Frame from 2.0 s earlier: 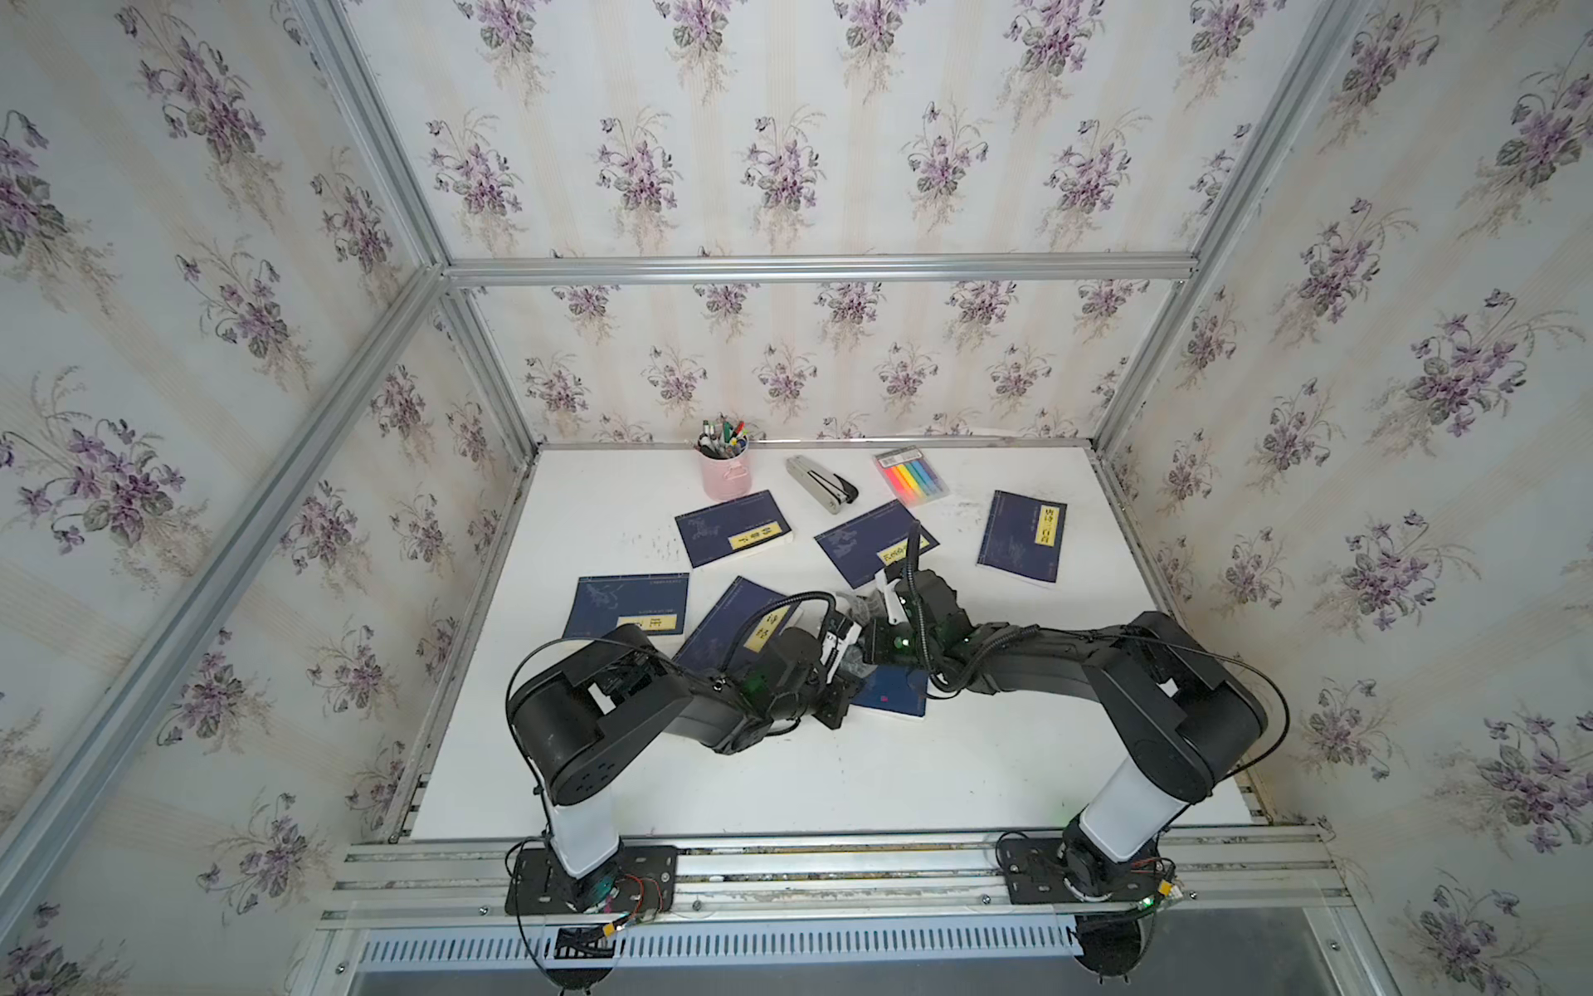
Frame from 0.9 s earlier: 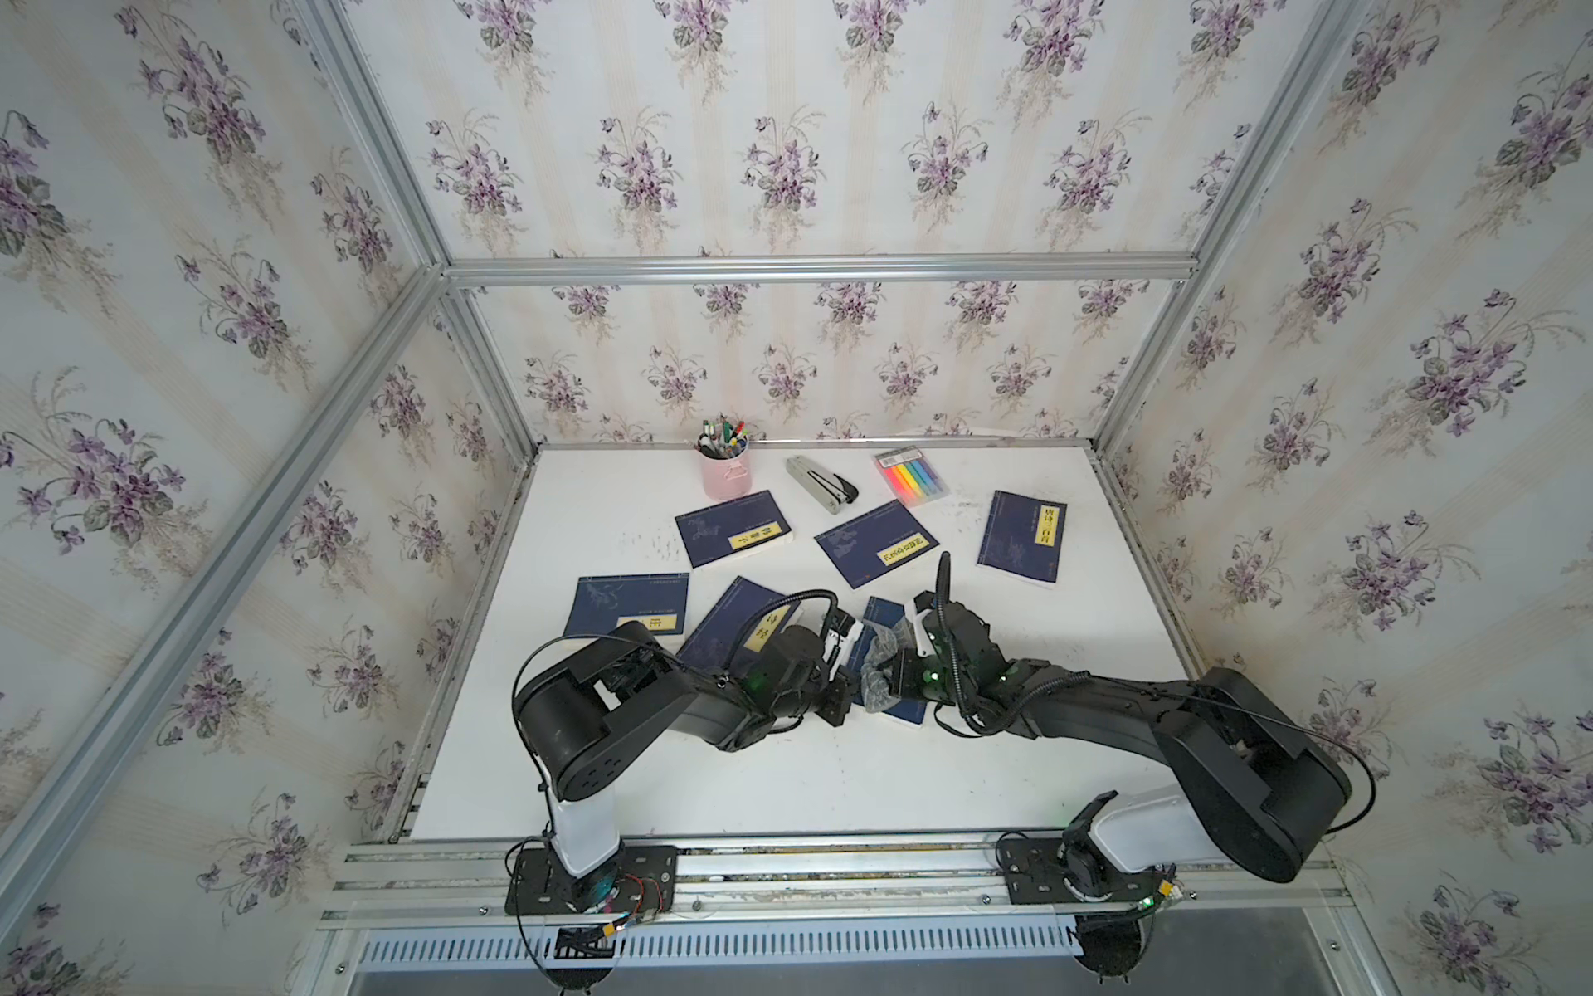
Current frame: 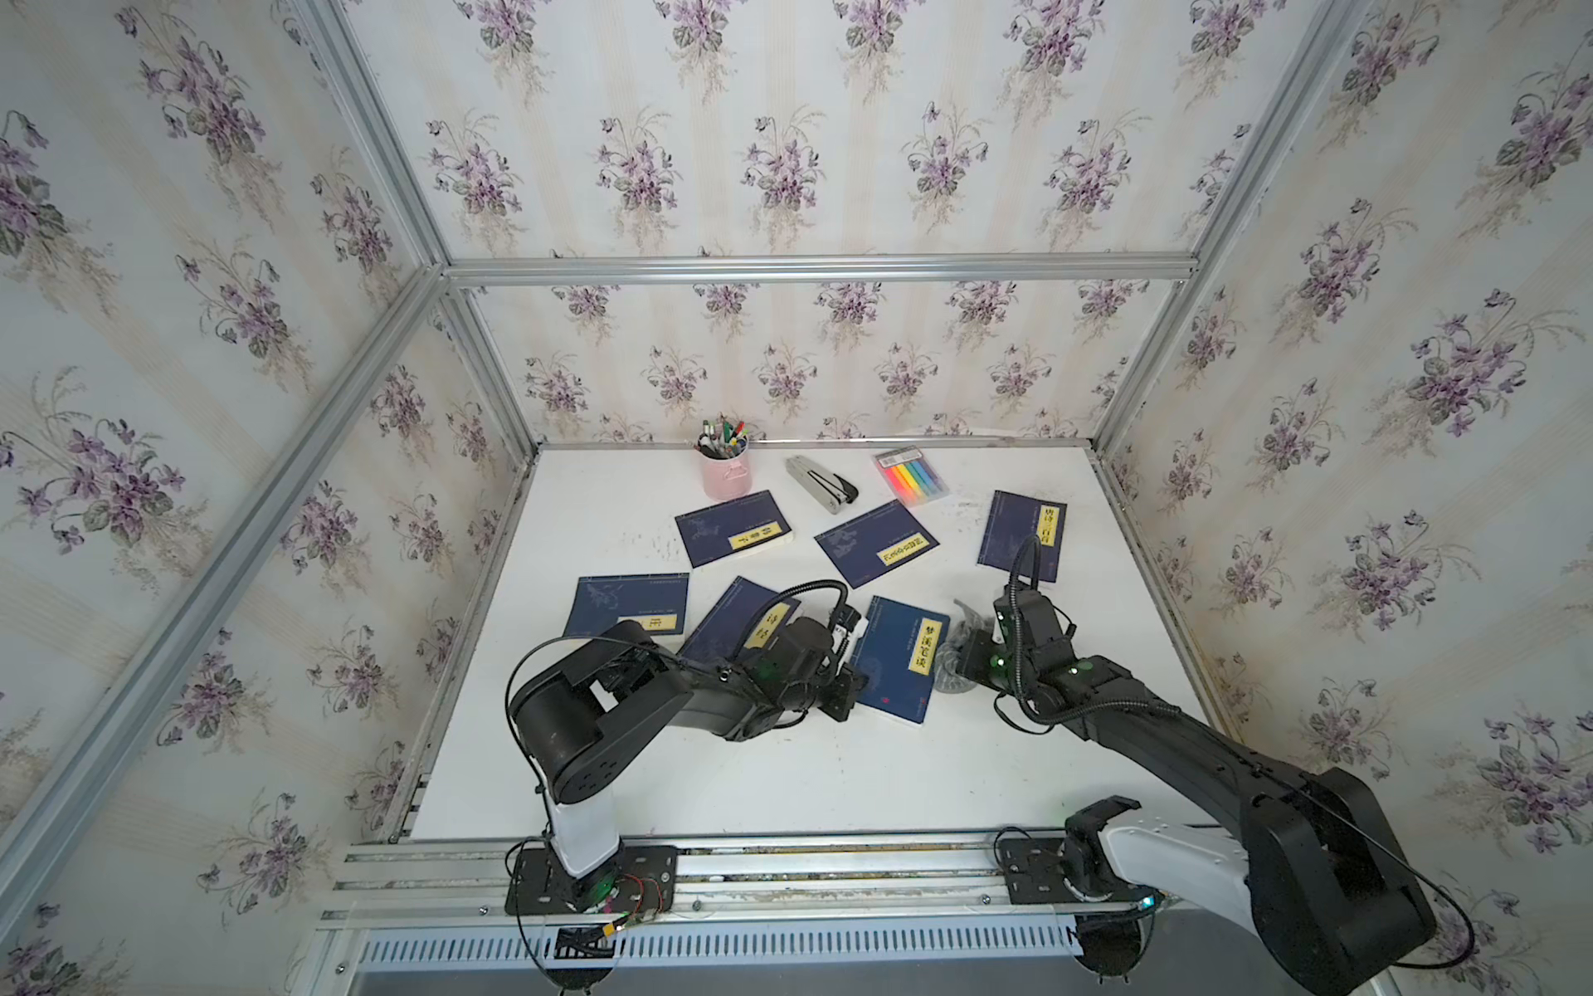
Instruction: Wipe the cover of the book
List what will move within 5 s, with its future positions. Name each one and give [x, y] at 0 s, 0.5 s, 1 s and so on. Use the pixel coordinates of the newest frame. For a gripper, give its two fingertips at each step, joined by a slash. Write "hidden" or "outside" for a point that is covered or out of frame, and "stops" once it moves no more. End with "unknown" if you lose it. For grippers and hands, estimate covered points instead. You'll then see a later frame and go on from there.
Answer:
gray cloth: [968, 650] [1001, 660] stops
robot's left gripper: [862, 684]/[862, 684] [849, 684]/[849, 684] [840, 677]/[859, 688] [834, 660]/[864, 673] [832, 648]/[863, 662] [828, 652]/[859, 664] [829, 655]/[860, 665] [839, 653]/[869, 661] [828, 645]/[859, 650] [837, 641]/[862, 639] [848, 641]/[867, 636]
robot's right gripper: [962, 652]/[965, 653] [988, 639]/[1022, 653] [967, 618]/[1000, 628] [931, 660]/[958, 668] [922, 669]/[943, 677] [911, 646]/[925, 650] [904, 647]/[924, 652] [897, 639]/[916, 643] stops

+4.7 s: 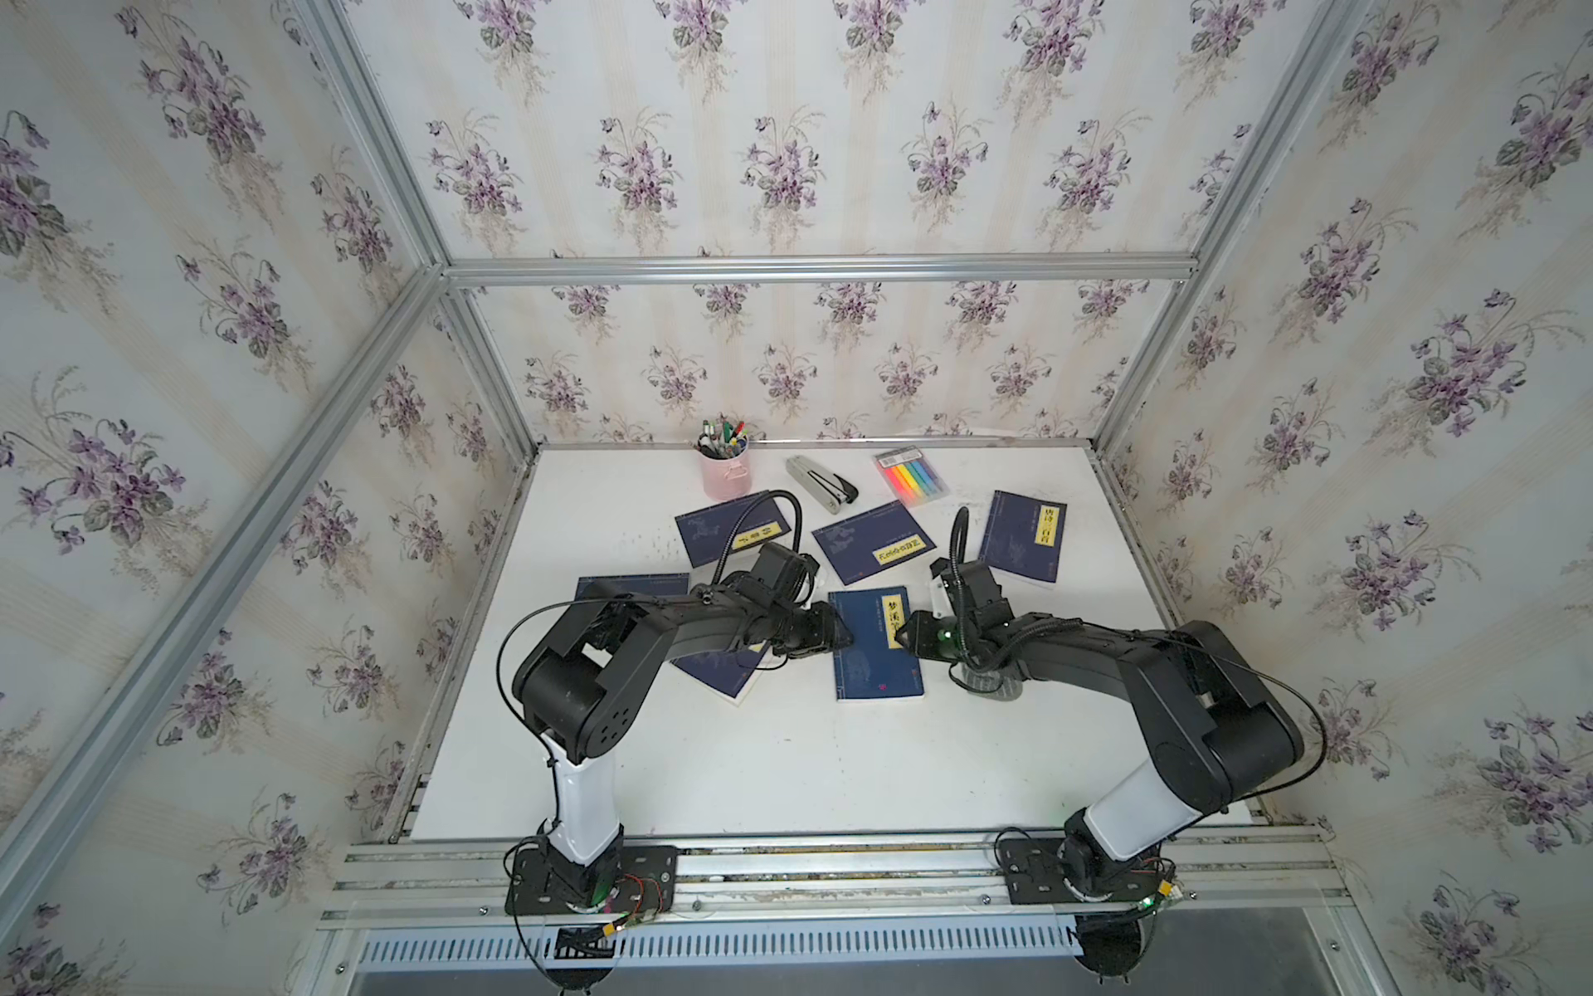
robot's left gripper: [836, 644]/[856, 640] [853, 635]/[873, 630] [815, 641]/[840, 637] [824, 637]/[849, 633] [832, 634]/[855, 626] [853, 631]/[872, 621] [851, 638]/[867, 630] [851, 637]/[854, 636] [862, 616]/[864, 615] stops

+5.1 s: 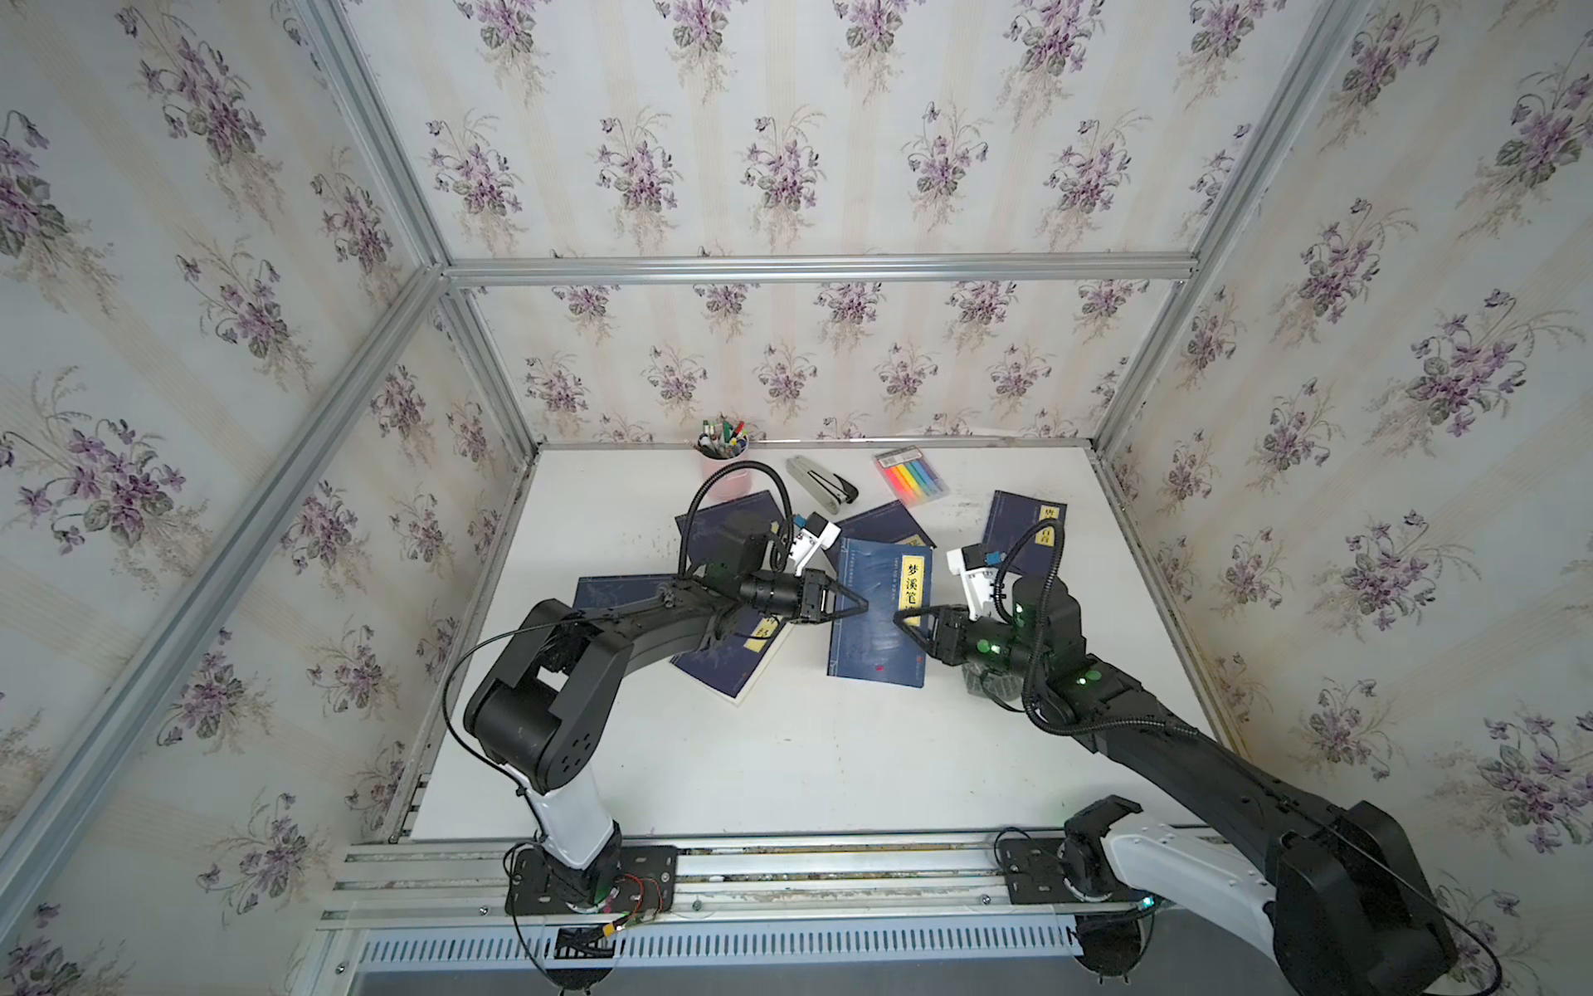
blue book with yellow label: [879, 613] [882, 608] [904, 578] [951, 558] [999, 538] [1023, 530] stops
robot's left gripper: [866, 606]/[867, 606] [865, 606]/[866, 606] [832, 582]/[854, 580] [789, 596]/[819, 597] [779, 599]/[811, 601] stops
robot's right gripper: [895, 617]/[905, 616] [901, 615]/[903, 615] [924, 578]/[927, 579] [1016, 487]/[1020, 488] [1046, 511]/[1049, 513] [1052, 535]/[1055, 537] stops

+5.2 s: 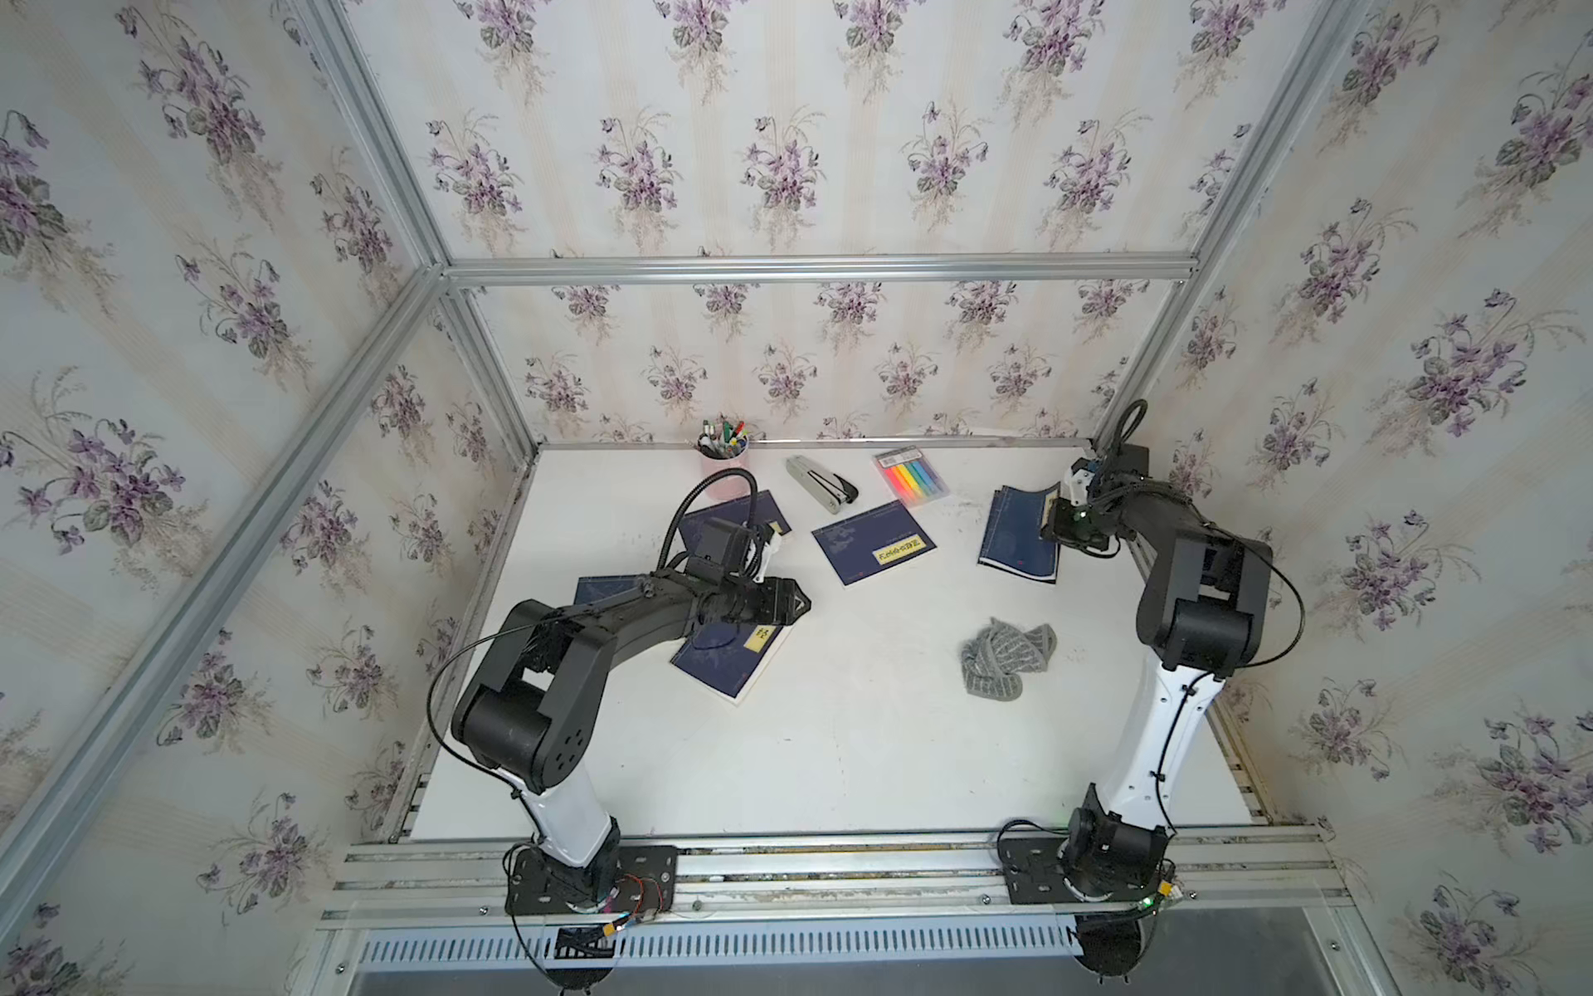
smudged navy book with yellow label: [876, 543] [876, 543] [876, 543] [876, 543] [876, 543] [876, 543] [876, 543] [878, 545] [879, 574] [880, 614] [881, 653]
robot's left gripper: [777, 603]/[809, 604] [777, 603]/[809, 604] [776, 602]/[808, 603] [776, 601]/[808, 602] [775, 591]/[808, 592] [796, 525]/[831, 525] [808, 507]/[843, 507] [826, 525]/[857, 524] [853, 593]/[882, 594] [847, 643]/[874, 643] [843, 692]/[872, 696]
robot's right gripper: [1044, 534]/[1047, 535] [1043, 532]/[1046, 533] [1042, 535]/[1047, 536] [1048, 540]/[1068, 546] [1042, 539]/[1072, 546] [952, 522]/[980, 527] [929, 541]/[955, 547] [919, 543]/[945, 549] [910, 543]/[933, 548] [900, 606]/[917, 608] [892, 659]/[909, 658]

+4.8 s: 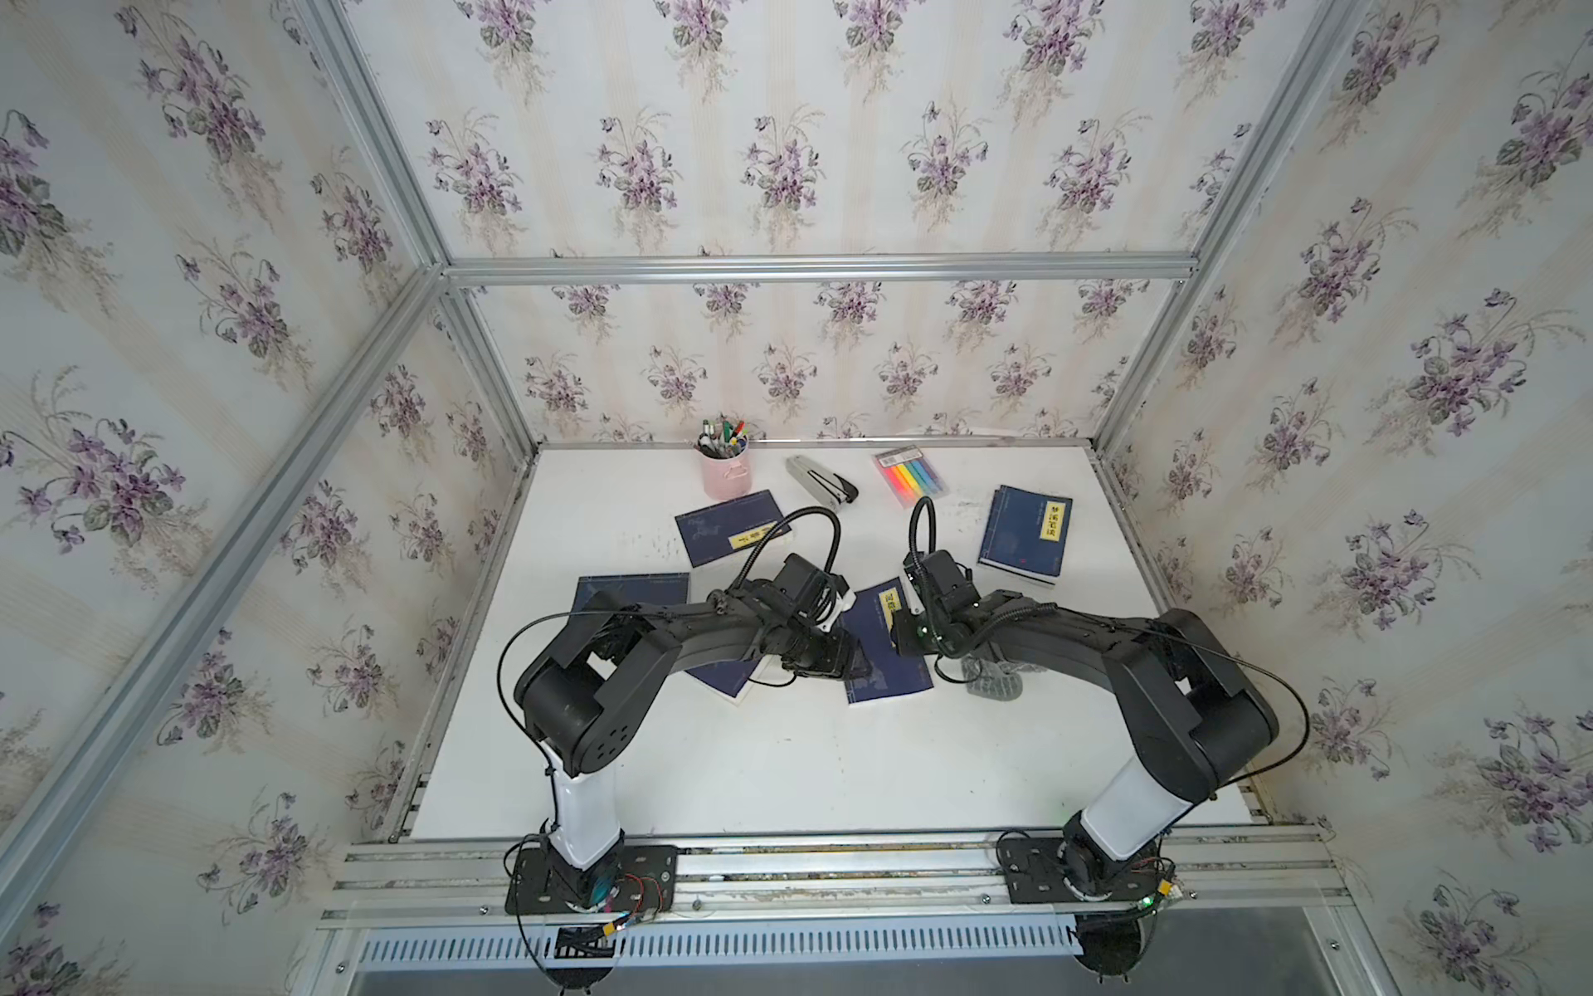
smudged navy book with yellow label: [881, 640] [881, 673] stops
gray cloth: [1006, 657] [1006, 657] [1006, 657] [1005, 657] [1001, 657] [1001, 657] [966, 665] [922, 684] [891, 704] [892, 705] [871, 700]
robot's left gripper: [844, 671]/[872, 673] [833, 681]/[865, 687] [826, 695]/[857, 703] [850, 708]/[879, 714] [852, 682]/[881, 689] [844, 636]/[875, 647] [856, 650]/[873, 655] [870, 651]/[870, 651] stops
robot's right gripper: [890, 637]/[906, 636] [896, 644]/[931, 643] [975, 644]/[1018, 651] [967, 662]/[1012, 668] [965, 640]/[1020, 649] [973, 653]/[1012, 662] [966, 654]/[969, 655] [904, 704]/[906, 704] [853, 710]/[855, 710] [914, 699]/[917, 699] [857, 698]/[860, 699]

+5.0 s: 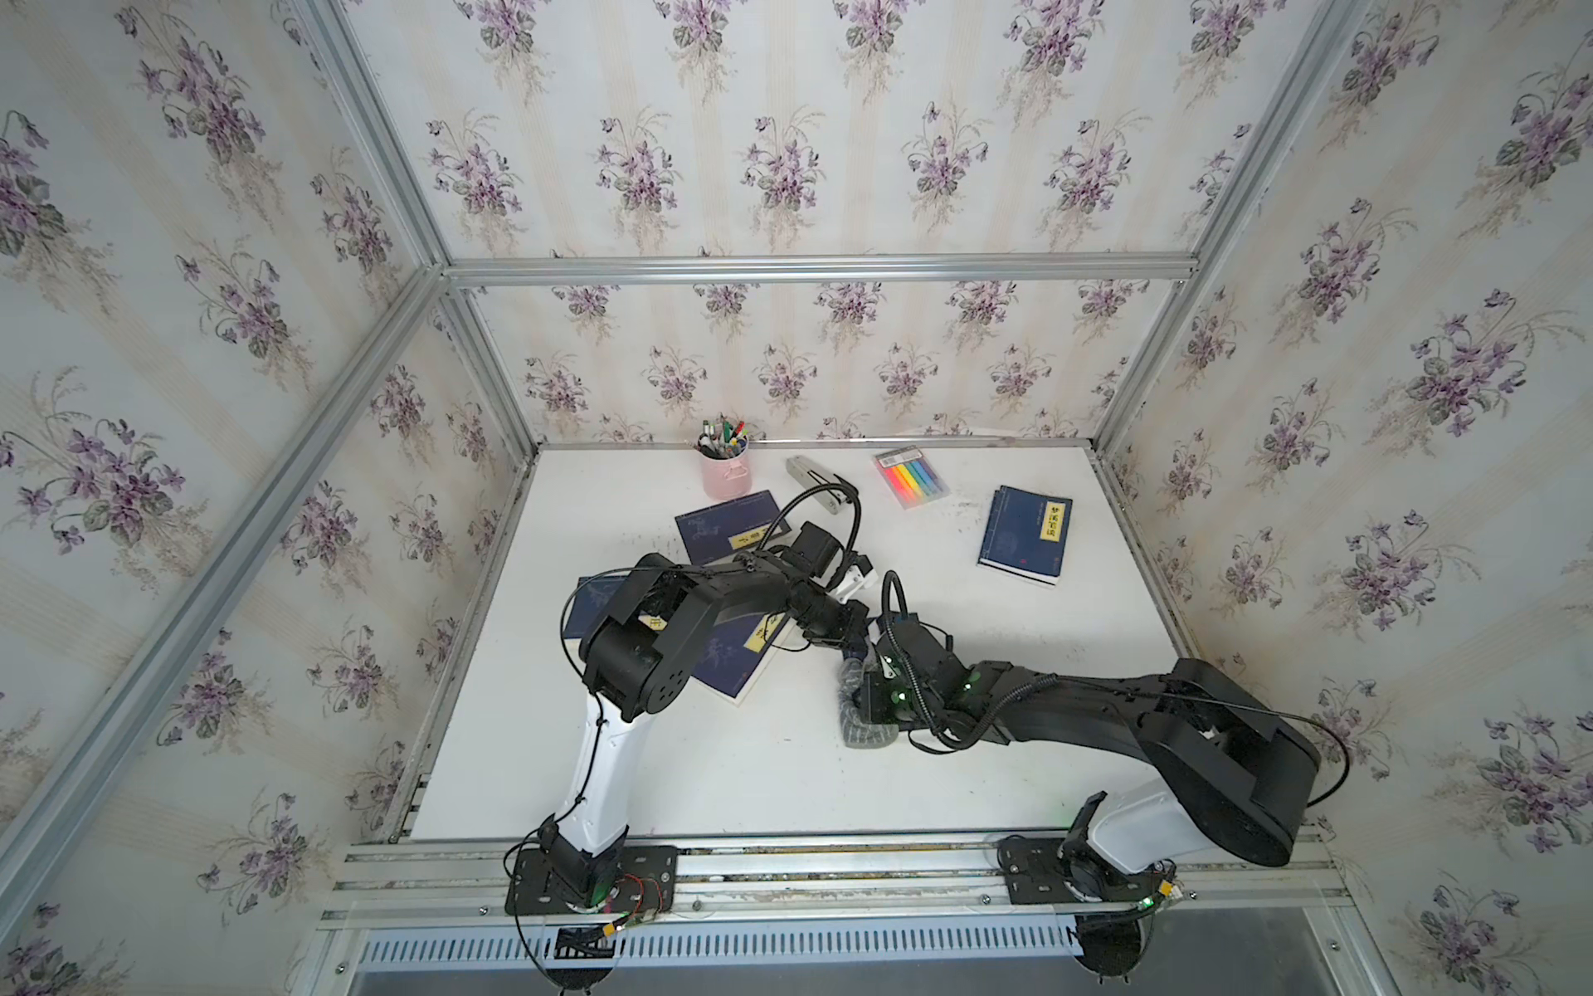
gray cloth: [871, 700] [919, 677] [880, 670] [902, 659] [888, 656] [896, 647] [881, 655] [908, 655] [906, 640] [881, 637] [876, 633]
robot's left gripper: [872, 651]/[872, 651] [872, 652]/[872, 652] [871, 651]/[871, 651] [871, 650]/[871, 650] [867, 646]/[867, 646] [855, 639]/[855, 639] [855, 640]/[855, 640] [850, 642]/[850, 642] [857, 697]/[857, 697] stops
robot's right gripper: [857, 698]/[860, 699] [909, 674]/[911, 675] [866, 667]/[868, 667] [881, 657]/[883, 657] [890, 651]/[892, 652] [884, 646]/[886, 646] [867, 659]/[869, 659] [901, 653]/[903, 653] [900, 629]/[902, 630] [872, 630]/[873, 630] [834, 644]/[835, 644]

